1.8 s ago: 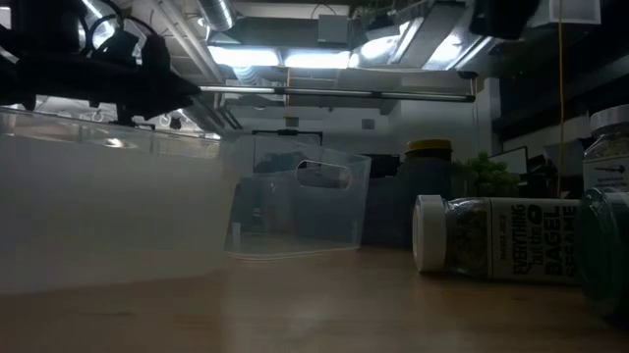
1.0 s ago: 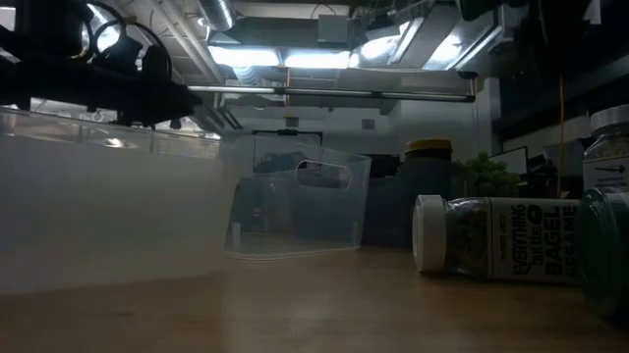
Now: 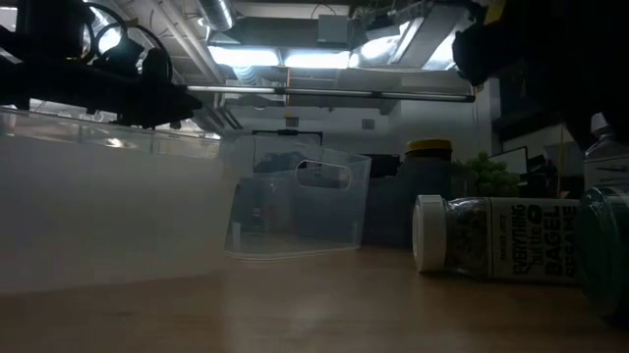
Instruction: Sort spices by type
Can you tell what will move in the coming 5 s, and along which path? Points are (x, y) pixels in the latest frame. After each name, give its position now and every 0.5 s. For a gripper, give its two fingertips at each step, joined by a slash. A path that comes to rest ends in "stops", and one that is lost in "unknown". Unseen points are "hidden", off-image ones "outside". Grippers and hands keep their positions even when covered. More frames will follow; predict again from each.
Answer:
white-lidded bagel seasoning jar: (616, 184) (617, 185) (617, 185) (620, 183) (605, 139) (484, 87) (401, 73) (374, 118) (347, 162) (331, 181) (323, 183)
robot's right gripper: outside/(608, 162) outside/(618, 166) outside/(613, 167) outside/(620, 165) outside/(604, 124) (551, 18)/(511, 52) (388, 39)/(370, 50) (364, 116)/(339, 117) (365, 160)/(334, 156) (358, 159)/(329, 153) (343, 157)/(323, 148)

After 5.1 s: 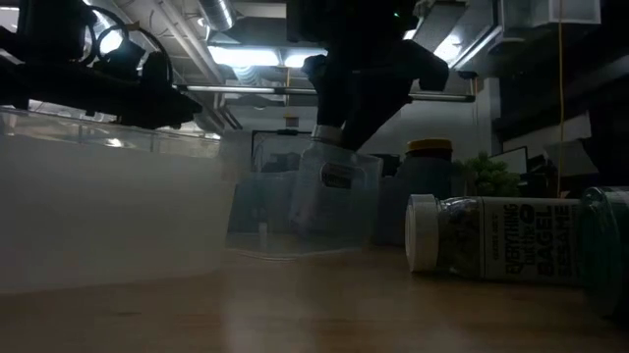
white-lidded bagel seasoning jar: (504, 238) (504, 238) (504, 238) (504, 238) (504, 238) (504, 238) (504, 238) (503, 238) (500, 228) (473, 171) (376, 61)
robot's left gripper: (194, 115)/(201, 107) (196, 63)/(198, 51) (189, 47)/(190, 36) (190, 50)/(190, 39) (191, 54)/(192, 43) (191, 54)/(192, 43) (192, 56)/(192, 45) (192, 58)/(193, 48) (192, 59)/(193, 49) (193, 56)/(192, 45) (193, 50)/(190, 39)
robot's right gripper: (343, 158)/(322, 149) (345, 159)/(323, 151) (366, 146)/(342, 140) (378, 66)/(368, 87) (460, 56)/(442, 95) (448, 145)/(427, 166) (431, 173)/(416, 187) (440, 215)/(431, 218) (456, 266)/(445, 257) (435, 194)/(422, 209) (320, 41)/(321, 79)

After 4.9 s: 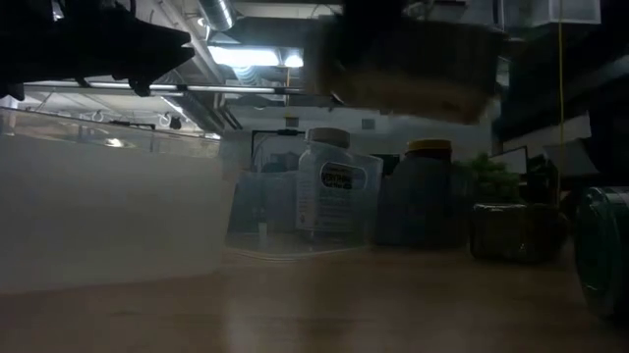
white-lidded bagel seasoning jar: (405, 69) (261, 29) (233, 75) (241, 117) (236, 110) (238, 122) (242, 139) (246, 156) (251, 174) (247, 187) (247, 189)
robot's left gripper: (193, 50)/(190, 39) (194, 54)/(191, 42) (198, 92)/(193, 84) (194, 112)/(185, 105) (211, 109)/(203, 101) (222, 98)/(215, 89) (231, 105)/(225, 95) (232, 113)/(227, 104) (218, 89)/(210, 78) (205, 81)/(197, 70) (204, 87)/(196, 76)
robot's right gripper: (348, 70)/(346, 105) (218, 4)/(226, 25) (198, 59)/(209, 68) (206, 102)/(217, 108) (203, 97)/(213, 103) (213, 106)/(222, 111) (225, 119)/(234, 124) (230, 127)/(239, 131) (237, 137)/(245, 139) (232, 162)/(240, 161) (232, 163)/(241, 163)

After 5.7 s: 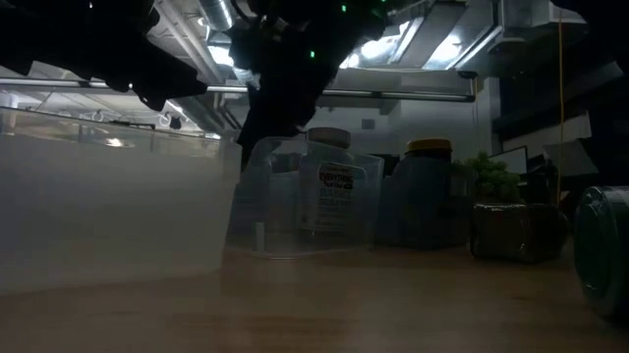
green-lidded dark spice jar: (619, 254) (619, 254) (619, 254) (619, 254) (619, 254) (618, 254) (616, 253) (612, 252) (596, 249) (568, 245) (568, 245)
robot's right gripper: (235, 159)/(248, 161) (257, 76)/(266, 95) (380, 13)/(367, 63) outside/(453, 35) (613, 93)/(579, 137) outside/(599, 158) outside/(626, 249) outside/(603, 244) (587, 249)/(553, 228) (519, 183)/(510, 181) (528, 185)/(514, 182)

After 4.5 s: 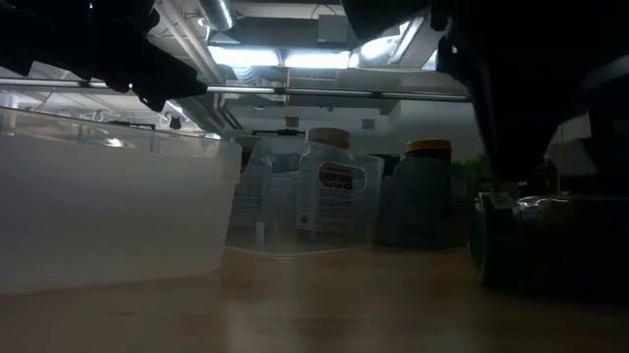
green-lidded dark spice jar: (568, 245) (568, 245) (568, 245) (564, 245) (561, 245) (537, 205) (508, 155) (384, 88) (266, 75) (149, 60) (81, 77)
robot's left gripper: (204, 87)/(196, 76) (204, 87)/(196, 77) (204, 88)/(196, 77) (204, 89)/(196, 78) (204, 89)/(196, 78) (204, 89)/(196, 78) (203, 70)/(194, 59) (191, 33)/(182, 19) (189, 30)/(179, 16) (189, 31)/(179, 18) (183, 20)/(173, 6)
robot's right gripper: (519, 183)/(510, 181) (528, 185)/(514, 182) (530, 188)/(503, 183) (511, 265)/(480, 243) (511, 268)/(482, 250) (479, 223)/(453, 221) (415, 150)/(398, 177) (312, 51)/(308, 96) (218, 33)/(216, 64) outside outside/(23, 18)

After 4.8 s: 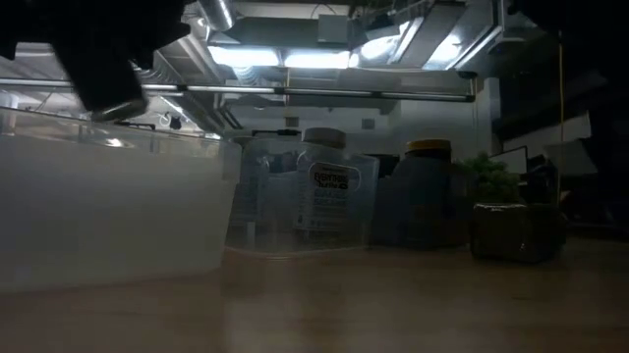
green-lidded dark spice jar: (93, 59) (63, 105) (42, 149) (54, 179) (55, 182) (57, 186) stops
frosted white plastic bin: (110, 202) (107, 202) (104, 202) (97, 202) stops
robot's left gripper: (187, 28)/(177, 15) (175, 5)/outside (160, 2)/outside (159, 8)/outside (159, 8)/outside (159, 10)/outside (159, 14)/(147, 0) (153, 35)/(138, 23) stops
robot's right gripper: outside outside outside/(20, 86) (8, 120)/(34, 123) (6, 122)/(37, 126) (55, 114)/(79, 118) (122, 110)/(135, 116) (202, 27)/(208, 51) (371, 11)/(371, 43) (499, 109)/(470, 118) (566, 179)/(516, 169)

